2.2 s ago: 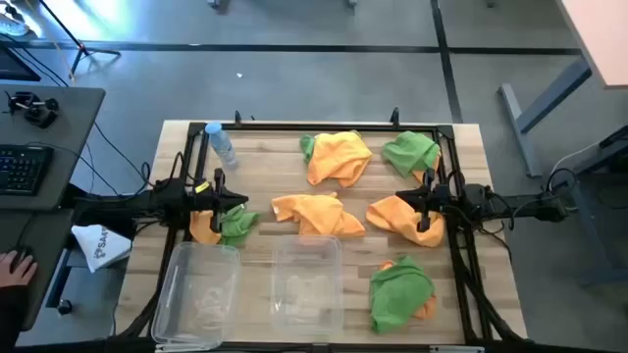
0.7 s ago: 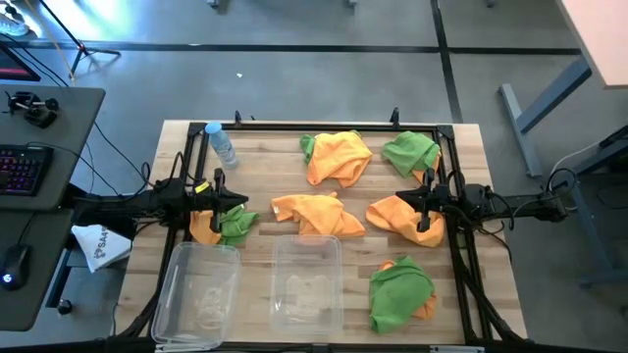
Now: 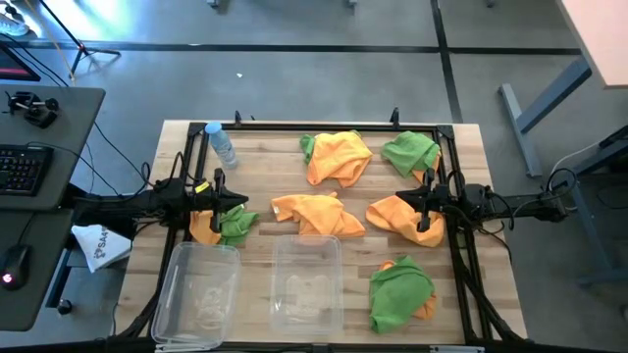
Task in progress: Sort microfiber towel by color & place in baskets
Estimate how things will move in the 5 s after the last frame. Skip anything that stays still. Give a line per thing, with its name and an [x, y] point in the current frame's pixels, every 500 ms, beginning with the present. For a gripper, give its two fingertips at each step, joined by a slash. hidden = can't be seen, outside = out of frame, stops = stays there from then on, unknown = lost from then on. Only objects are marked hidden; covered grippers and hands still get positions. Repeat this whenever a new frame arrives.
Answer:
robot's left gripper: [248, 200]/[248, 200] [248, 198]/[248, 198] [248, 202]/[248, 202] [269, 178]/[269, 178] [284, 164]/[284, 164] [304, 189]/[304, 189] [304, 197]/[306, 202] [306, 201]/[307, 208] [308, 198]/[308, 198] [306, 188]/[306, 188] [309, 200]/[310, 206]

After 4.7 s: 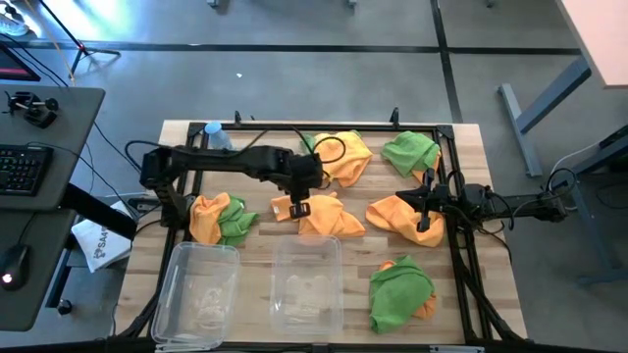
orange microfiber towel: [316, 213] [316, 213] [313, 209] [309, 206] [305, 202] [301, 196] [284, 199] [285, 272] [295, 285] [310, 268] [311, 291]
robot's left gripper: [308, 193]/[308, 195] [308, 203]/[309, 209] [309, 197]/[309, 197] [298, 181]/[298, 181] [292, 180]/[292, 180] [291, 165]/[291, 165] [271, 173]/[271, 173] [270, 247]/[270, 247] [294, 252]/[294, 252] [307, 270]/[307, 270] [314, 285]/[314, 285]

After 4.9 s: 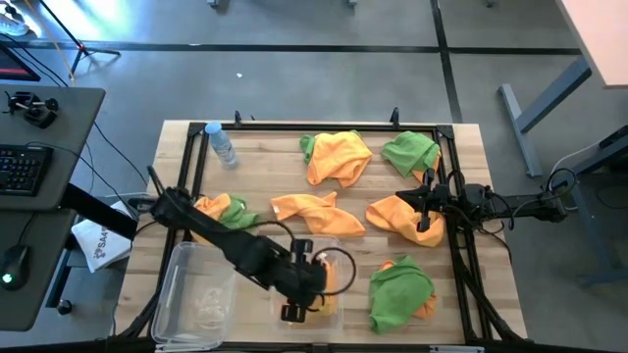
robot's left gripper: [315, 285]/[315, 285] [310, 278]/[310, 278] [312, 270]/[312, 274] [310, 258]/[309, 264] [304, 191]/[304, 191] [300, 149]/[300, 149] [291, 149]/[291, 149] [274, 162]/[274, 162] [257, 172]/[257, 172] stops
robot's right gripper: [396, 193]/[396, 193] [396, 194]/[396, 193] [396, 193]/[396, 193] [396, 193]/[396, 193] [396, 193]/[396, 193] [396, 191]/[396, 191] [396, 189]/[396, 189] [401, 182]/[401, 182] [393, 182]/[393, 182] [385, 207]/[386, 207] [376, 211]/[379, 202]

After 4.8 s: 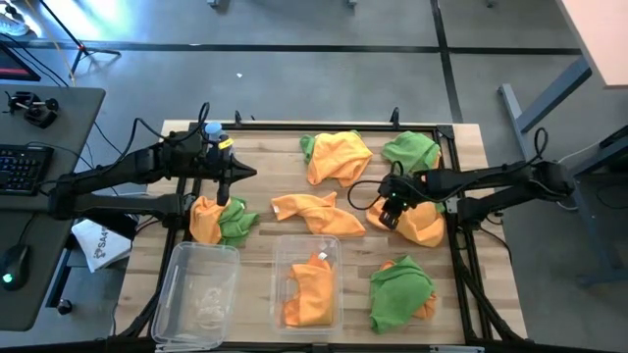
orange microfiber towel: [407, 219] [406, 217] [406, 216] [404, 213] [402, 203] [404, 199] [394, 198] [358, 222] [321, 245] [305, 281] [307, 287]
green microfiber towel: [421, 213] [416, 211] [411, 209] [402, 208] [381, 210] stops
robot's left gripper: [257, 172]/[257, 172] [256, 172]/[256, 172] [257, 172]/[257, 172] [257, 172]/[257, 172] [254, 175]/[254, 175] [255, 174]/[255, 174] [255, 174]/[255, 174] [252, 177]/[252, 177] [245, 180]/[245, 180] [234, 177]/[234, 177] [230, 182]/[230, 182]
robot's right gripper: [381, 210]/[384, 205] [378, 217]/[381, 206] [379, 215]/[380, 214] [385, 189]/[385, 189] [417, 179]/[417, 179] [415, 175]/[415, 175] [407, 165]/[407, 165] [370, 174]/[370, 174] [328, 226]/[328, 226] [305, 266]/[305, 266] [309, 273]/[309, 273]

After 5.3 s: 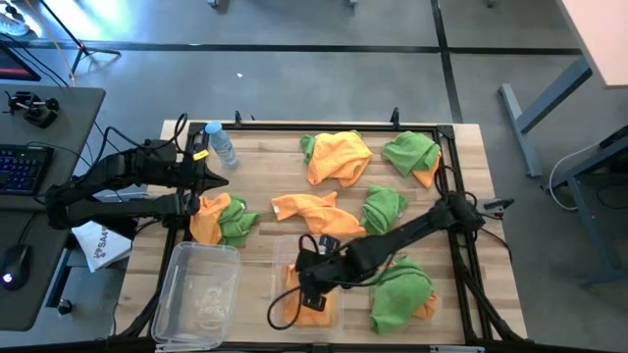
robot's left gripper: [229, 182]/[229, 182] [229, 182]/[229, 182] [229, 182]/[229, 182] [229, 182]/[229, 182] [243, 186]/[243, 186] [269, 189]/[269, 189] [284, 186]/[284, 186] [268, 190]/[268, 190] [257, 196]/[258, 200] [255, 199]/[256, 204] [257, 210]/[258, 215]
robot's right gripper: [306, 273]/[306, 273] [304, 288]/[305, 283] [315, 276]/[318, 267] [346, 249]/[346, 249] [384, 218]/[384, 218] [389, 205]/[389, 205] [389, 195]/[389, 195] stops

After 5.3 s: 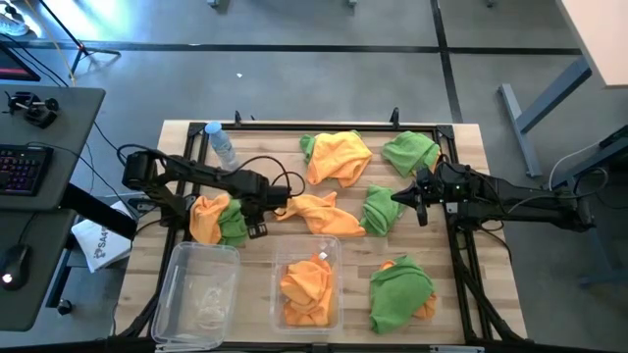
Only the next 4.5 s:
green microfiber towel: [234, 223] [233, 219] [233, 208] [228, 214] [214, 193] [201, 173] [177, 150] [165, 181] [191, 172] [204, 184]
orange microfiber towel: [208, 218] [211, 217] [219, 216] [234, 206] stops
robot's left gripper: [252, 216]/[253, 221] [254, 222]/[254, 222] [235, 190]/[235, 190] [216, 171]/[216, 171] [199, 159]/[199, 159] [170, 124]/[170, 124] [146, 121]/[146, 121] [114, 118]/[114, 118] [153, 127]/[153, 127] [161, 129]/[161, 129]
robot's right gripper: [391, 198]/[391, 198] [391, 194]/[391, 194] [391, 194]/[391, 194] [391, 194]/[391, 194] [391, 193]/[391, 193] [391, 188]/[391, 188] [392, 185]/[392, 185] [388, 189]/[388, 189] [387, 196]/[387, 196] [387, 199]/[387, 199]

